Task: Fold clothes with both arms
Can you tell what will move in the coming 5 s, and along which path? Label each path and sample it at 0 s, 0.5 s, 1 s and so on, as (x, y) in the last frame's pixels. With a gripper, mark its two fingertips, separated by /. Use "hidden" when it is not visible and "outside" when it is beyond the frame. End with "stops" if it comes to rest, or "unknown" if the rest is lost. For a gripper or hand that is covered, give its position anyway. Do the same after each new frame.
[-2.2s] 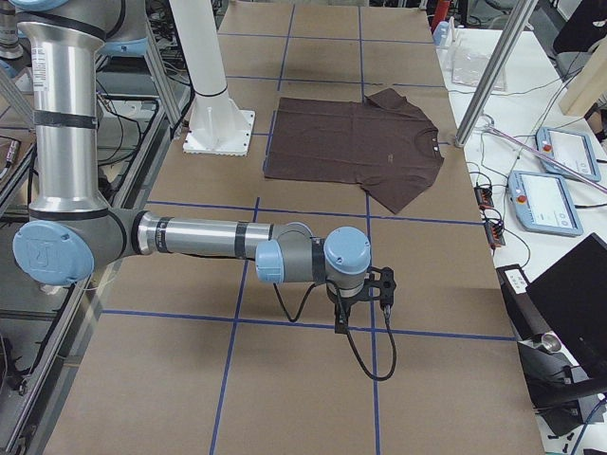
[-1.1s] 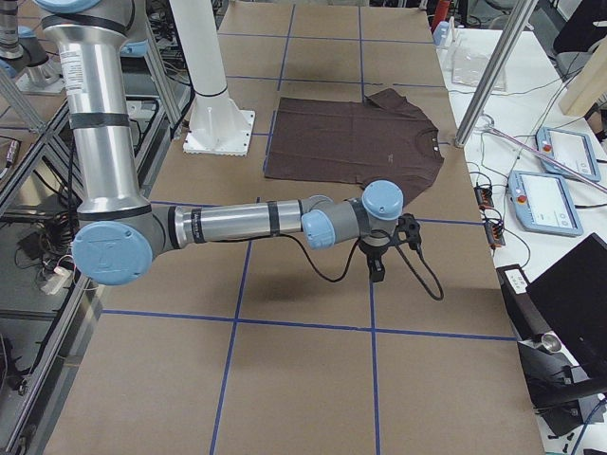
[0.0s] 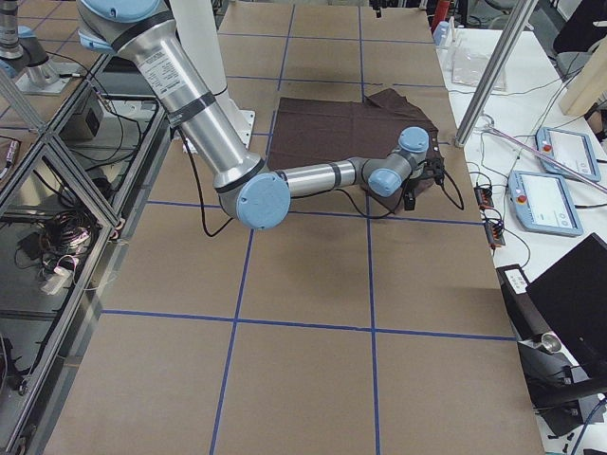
robot's left gripper: (383, 9)/(378, 18) (383, 9)/(378, 18) (383, 9)/(378, 18) (383, 8)/(378, 17) (384, 8)/(379, 16) (385, 6)/(380, 15) (385, 6)/(380, 14) (386, 7)/(383, 15) (388, 32)/(388, 40) (380, 73)/(384, 82) (385, 82)/(389, 92)
robot's right gripper: (403, 188)/(407, 209) (394, 194)/(398, 214) (393, 199)/(395, 218) (393, 203)/(395, 215) (395, 205)/(395, 206) (399, 173)/(399, 174) (396, 147)/(396, 148) (392, 143)/(394, 149) (391, 140)/(394, 158) (385, 143)/(386, 163) (385, 142)/(385, 161)

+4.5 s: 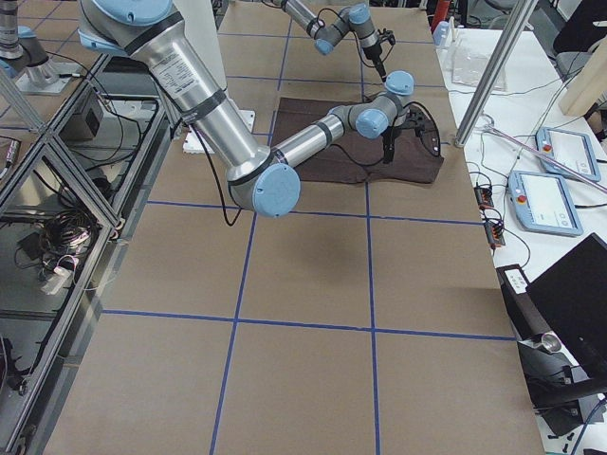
robot's left gripper: (380, 73)/(384, 81) (385, 82)/(389, 92) (387, 84)/(391, 93) (388, 87)/(391, 94) (389, 88)/(391, 93) (391, 91)/(391, 91) (395, 92)/(395, 93) (397, 105)/(397, 105) (397, 113)/(397, 114) stops

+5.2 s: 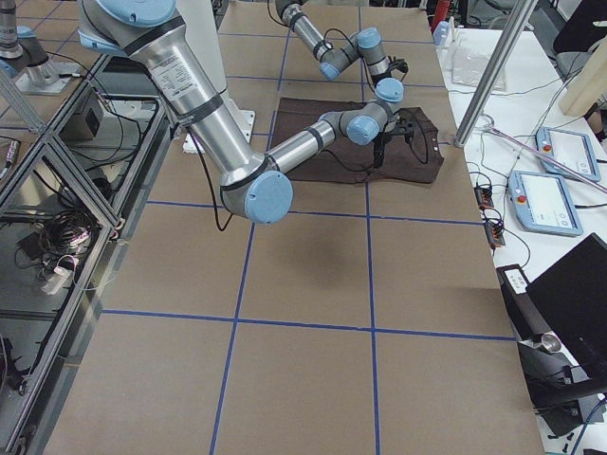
robot's left gripper: (388, 108)/(394, 114) (370, 89)/(375, 96) (361, 76)/(364, 83) (361, 75)/(364, 82) (360, 74)/(364, 81) (360, 73)/(363, 80) (360, 73)/(363, 80) (358, 73)/(361, 80) (325, 76)/(331, 82) (292, 92)/(300, 100) (281, 96)/(288, 104)
robot's right gripper: (375, 148)/(374, 167) (338, 153)/(335, 172) (300, 158)/(294, 176) (282, 164)/(276, 181) (278, 165)/(272, 182) (274, 169)/(270, 181) (271, 174)/(271, 176) (271, 171)/(271, 171) (271, 157)/(271, 158) (273, 152)/(273, 153) (275, 151)/(274, 152)

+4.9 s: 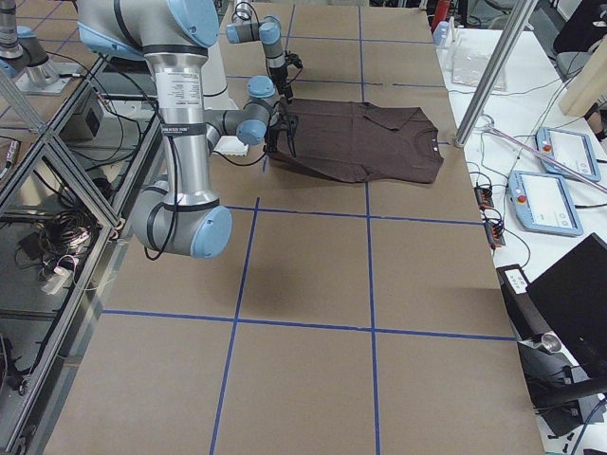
dark brown T-shirt: (356, 141) (356, 141) (356, 141) (356, 141) (355, 140) (352, 138) (340, 139) (328, 140) (330, 139) (339, 138) (345, 138)
robot's left gripper: (281, 95)/(289, 104) (280, 95)/(288, 103) (281, 95)/(287, 103) (281, 98)/(285, 103) (283, 99)/(283, 99) (279, 86)/(279, 86) (258, 80)/(258, 81) (247, 74)/(247, 74) (266, 71)/(266, 71) (301, 68)/(301, 68) (334, 73)/(334, 73)
robot's right gripper: (274, 152)/(274, 152) (276, 150)/(276, 151) (278, 150)/(278, 151) (279, 150)/(279, 151) (279, 152)/(279, 153) (276, 150)/(276, 151) (249, 143)/(249, 143) (242, 137)/(242, 137) (276, 139)/(276, 139) (323, 144)/(323, 144) (355, 147)/(355, 147)

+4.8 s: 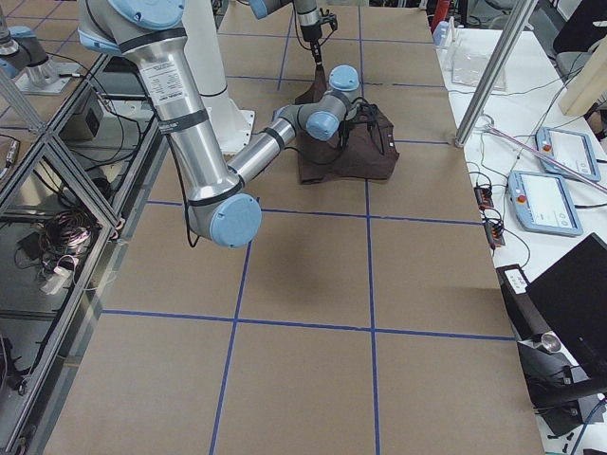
robot's left gripper: (320, 70)/(320, 70) (349, 78)/(349, 78) (365, 80)/(365, 80) (370, 85)/(370, 85) (373, 88)/(373, 89) (373, 89)/(373, 89) (372, 85)/(375, 92) stops
robot's right gripper: (344, 145)/(344, 146) (367, 149)/(367, 150) (383, 157)/(383, 157) (389, 157)/(389, 157) (394, 160)/(394, 160) (395, 162)/(395, 162) (395, 153)/(393, 164) (365, 147)/(361, 167) (338, 161)/(334, 180) (332, 163)/(328, 181) (329, 168)/(326, 184)

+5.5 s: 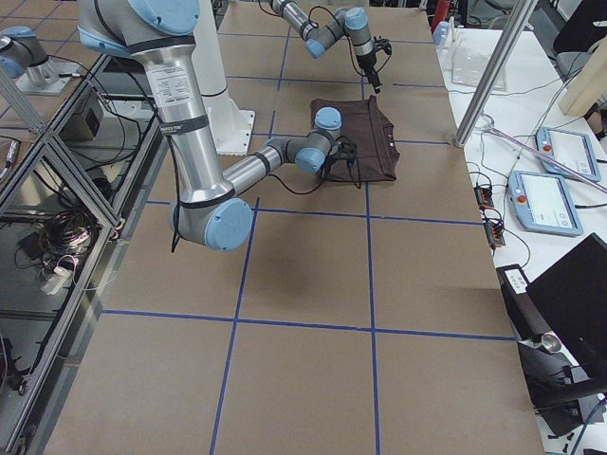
dark brown T-shirt: (353, 141) (336, 151) (321, 159) (307, 165) (293, 170) (290, 172) (290, 172) (290, 172) (292, 170) (308, 159) (323, 148)
robot's left gripper: (371, 84)/(377, 93) (371, 84)/(377, 93) (371, 84)/(377, 93) (365, 88)/(370, 97) (320, 101)/(327, 110) (288, 111)/(296, 119) (287, 115)/(294, 124) (287, 116)/(294, 125) (291, 122)/(292, 123) (298, 119)/(298, 119) (335, 107)/(335, 107)
robot's right gripper: (326, 177)/(325, 178) (303, 180)/(303, 180) (244, 182)/(244, 183) (230, 170)/(229, 181) (272, 148)/(269, 170) (289, 143)/(285, 165) (291, 144)/(287, 166) stops

